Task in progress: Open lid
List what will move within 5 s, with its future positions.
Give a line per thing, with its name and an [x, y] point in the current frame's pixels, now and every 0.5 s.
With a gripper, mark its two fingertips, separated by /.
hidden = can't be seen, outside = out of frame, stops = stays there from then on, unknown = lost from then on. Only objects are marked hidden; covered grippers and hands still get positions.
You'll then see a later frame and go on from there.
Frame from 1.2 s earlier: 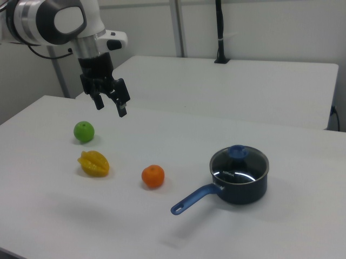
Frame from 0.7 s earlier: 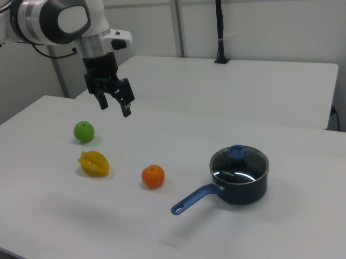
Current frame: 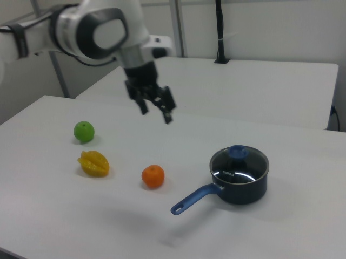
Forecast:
glass lid with blue knob: [239, 164] [239, 164] [239, 164] [239, 164] [236, 163] [211, 149] [187, 135] [166, 134] [148, 140] [138, 144] [139, 145]
gripper: [171, 122]/[149, 114] [221, 138]/[199, 128] [246, 151]/[224, 140] [252, 161]/[231, 149] [250, 160]/[234, 152] [250, 152]/[235, 143] [210, 129]/[197, 122] [156, 128]/[144, 123] [143, 137]/[130, 134] [145, 138]/[133, 135] [147, 140]/[134, 138]

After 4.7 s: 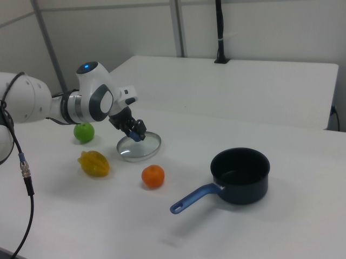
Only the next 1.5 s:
gripper: [146, 139]/[134, 136] [146, 140]/[133, 137] [148, 130]/[131, 127] [142, 117]/[123, 114]

